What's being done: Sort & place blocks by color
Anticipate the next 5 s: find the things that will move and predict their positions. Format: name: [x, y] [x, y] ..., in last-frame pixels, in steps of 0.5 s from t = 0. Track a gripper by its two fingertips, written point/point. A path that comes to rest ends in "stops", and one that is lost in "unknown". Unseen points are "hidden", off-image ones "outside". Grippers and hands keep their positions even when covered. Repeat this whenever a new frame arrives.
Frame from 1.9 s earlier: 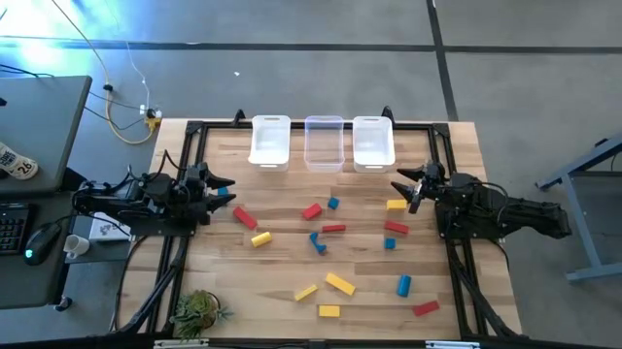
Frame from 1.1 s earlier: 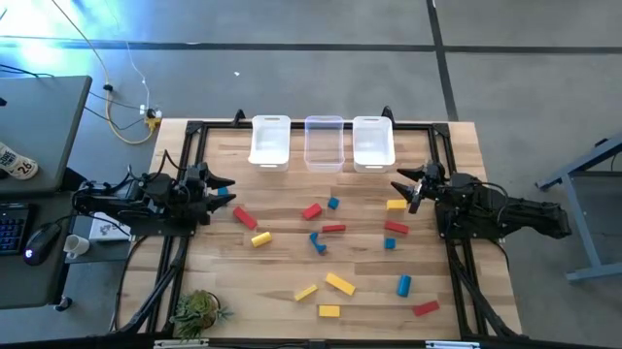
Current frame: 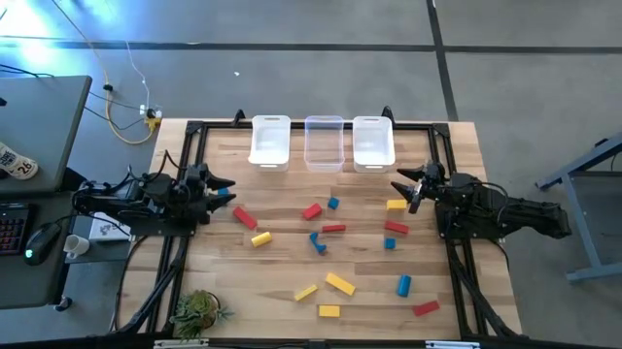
long red block: [245, 217] [245, 217] [245, 217] [245, 217] [245, 217] [245, 217] hidden hidden hidden hidden [277, 150]
robot's left gripper: [236, 184]/[237, 195] [235, 181]/[236, 193] [241, 179]/[242, 195] [250, 186]/[249, 203] [254, 199]/[251, 214] [253, 209]/[248, 223] [250, 213]/[244, 226] [247, 214]/[243, 225] [246, 217]/[244, 222] [259, 199]/[258, 205] [273, 160]/[276, 165]

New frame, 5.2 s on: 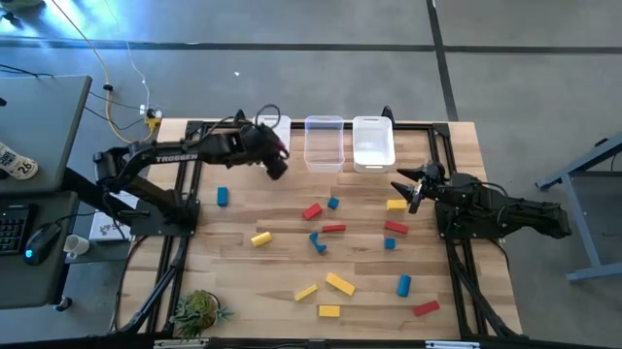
robot's left gripper: [273, 148]/[277, 152] [268, 137]/[273, 140] [270, 138]/[275, 142] [270, 134]/[279, 141] [267, 129]/[276, 136] [263, 150]/[271, 159] [265, 164]/[272, 174] stops
robot's right gripper: [391, 182]/[397, 171] [392, 180]/[396, 172] [394, 172]/[399, 167] [397, 168]/[399, 163] [406, 162]/[406, 155] [399, 159]/[402, 148] [363, 176]/[368, 164] [343, 194]/[349, 181] [333, 202]/[340, 190] [329, 208]/[335, 195] [331, 207]/[335, 200]

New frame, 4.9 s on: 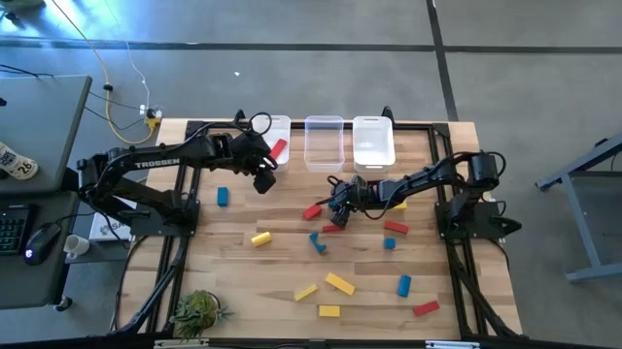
blue cube: [333, 204] [335, 192] [336, 181] hidden hidden hidden [370, 151] hidden hidden hidden hidden
robot's left gripper: [265, 163]/[272, 173] [265, 163]/[272, 173] [265, 163]/[272, 172] [265, 164]/[273, 174] [265, 164]/[273, 174] [266, 164]/[273, 173] [266, 164]/[273, 173] [268, 171]/[276, 181] [286, 175]/[292, 186] [295, 174]/[300, 185] [294, 181]/[301, 193]
robot's right gripper: [331, 208]/[336, 198] [331, 206]/[334, 201] [329, 192]/[332, 187] [353, 157]/[358, 153] [371, 137]/[376, 134] [369, 136]/[374, 134] [365, 137]/[376, 133] [361, 140]/[372, 135] [352, 149]/[362, 143] [355, 145]/[363, 138] [360, 144]/[370, 138]

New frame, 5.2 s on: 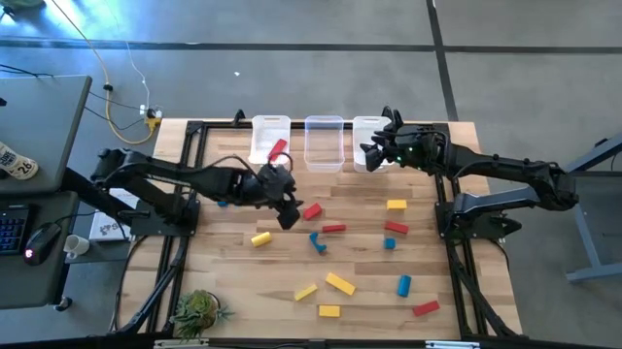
short red block: [312, 211] [312, 211] [312, 211] [313, 211] [313, 211] hidden hidden hidden [281, 149] [277, 141] [277, 139]
robot's left gripper: [297, 189]/[303, 201] [306, 194]/[314, 206] [310, 201]/[317, 212] [308, 201]/[315, 211] [308, 201]/[316, 211] [309, 204]/[316, 214] [312, 205]/[314, 211] [302, 179]/[305, 184] [276, 145]/[281, 150] [263, 140]/[268, 144] [267, 140]/[273, 145]
robot's right gripper: [360, 145]/[370, 139] [361, 145]/[371, 139] [362, 147]/[372, 141] [363, 147]/[373, 141] [363, 147]/[373, 141] [363, 148]/[374, 142] [364, 148]/[374, 142] [359, 158]/[368, 151] [352, 192]/[357, 182] [344, 226]/[348, 215] [343, 246]/[347, 234]

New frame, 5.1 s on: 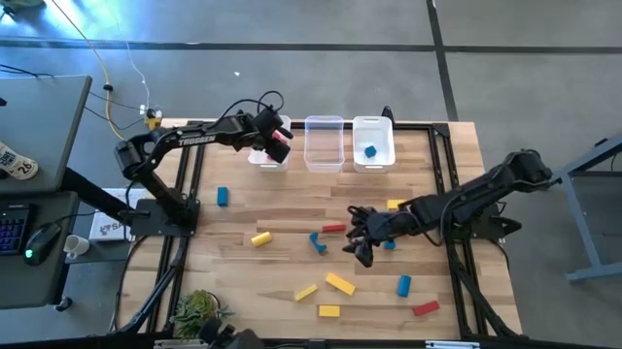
short red block: [278, 140] [274, 161] stops
long yellow block: [340, 283] [340, 283] [340, 283] [340, 283] hidden hidden hidden hidden hidden [321, 188] [325, 154]
robot's left gripper: [268, 140]/[274, 145] [266, 141]/[276, 148] [267, 142]/[277, 150] [267, 142]/[276, 150] [267, 142]/[277, 150] [267, 142]/[277, 150] [267, 143]/[277, 150] [267, 143]/[277, 150] [269, 142]/[276, 151] [268, 135]/[276, 146] [253, 128]/[262, 138]
robot's right gripper: [343, 250]/[346, 238] [340, 261]/[342, 248] [341, 266]/[345, 251] [343, 282]/[347, 267] [337, 284]/[342, 270] [337, 290]/[341, 276] [339, 281]/[341, 274] [334, 272]/[336, 266] [322, 244]/[324, 238] [318, 193]/[321, 187] [320, 146]/[325, 142]

